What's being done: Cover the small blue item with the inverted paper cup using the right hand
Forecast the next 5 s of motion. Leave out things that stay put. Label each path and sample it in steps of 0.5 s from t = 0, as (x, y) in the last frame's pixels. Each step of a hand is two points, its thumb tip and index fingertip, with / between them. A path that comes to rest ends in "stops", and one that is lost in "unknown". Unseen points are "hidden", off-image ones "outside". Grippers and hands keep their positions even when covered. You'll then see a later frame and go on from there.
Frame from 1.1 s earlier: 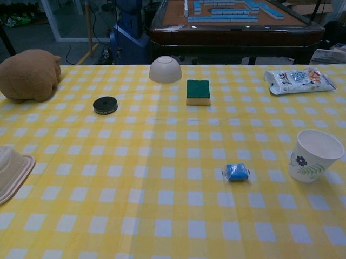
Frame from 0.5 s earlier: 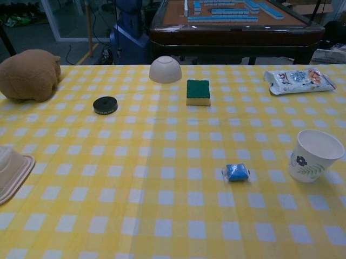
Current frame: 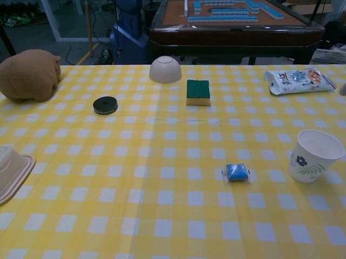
white floral paper cup: (314, 156) (314, 156) (314, 156) (315, 155) (313, 145) (299, 122) (278, 114) (268, 124) (268, 130) (268, 127) (267, 124)
right robot hand: (345, 135)/(341, 93) (343, 157)/(301, 113) (336, 167)/(292, 125) (329, 166)/(302, 135) (323, 153)/(312, 132) (310, 126)/(304, 106) (289, 115)/(281, 95) (273, 123)/(258, 97) (286, 120)/(264, 85) (294, 122)/(269, 86) (283, 126)/(261, 96)

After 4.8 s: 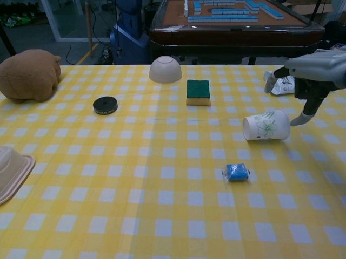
white floral paper cup: (267, 125) (265, 123) (265, 123) (266, 123) (260, 119) (247, 117) (240, 134) (232, 153) (235, 156) (231, 162) (232, 164)
right robot hand: (291, 124)/(267, 92) (267, 131)/(249, 105) (258, 132)/(246, 111) (255, 135)/(245, 118) (248, 127)/(240, 107) (241, 121)/(230, 97) (242, 136)/(229, 110) (235, 155)/(222, 128) (237, 158)/(225, 133) (233, 163)/(220, 138) (241, 169)/(217, 135)

